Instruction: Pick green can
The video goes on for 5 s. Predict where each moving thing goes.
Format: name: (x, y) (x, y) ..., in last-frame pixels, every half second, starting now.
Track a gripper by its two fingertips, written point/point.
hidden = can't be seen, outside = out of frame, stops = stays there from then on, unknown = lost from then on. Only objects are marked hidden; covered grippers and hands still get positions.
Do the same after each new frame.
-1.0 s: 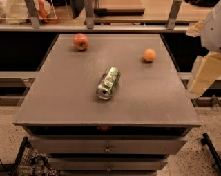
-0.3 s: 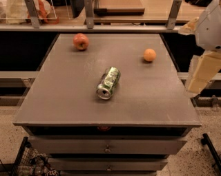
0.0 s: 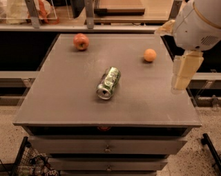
robot gripper: (155, 33)/(175, 93) (138, 37)/(166, 94) (132, 39)/(163, 95) (116, 39)/(153, 92) (92, 44)/(137, 88) (92, 43)/(138, 88) (90, 49)/(138, 87) (88, 58)/(137, 87) (87, 67)/(137, 86) (88, 73)/(131, 86) (95, 79)/(120, 86)

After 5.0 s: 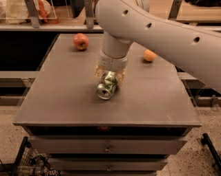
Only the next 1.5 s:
green soda can: (108, 83) (108, 82) (111, 75) (112, 69)
robot gripper: (95, 79)/(120, 86) (96, 80)/(118, 85) (99, 74)/(121, 79) (101, 70)/(123, 74)

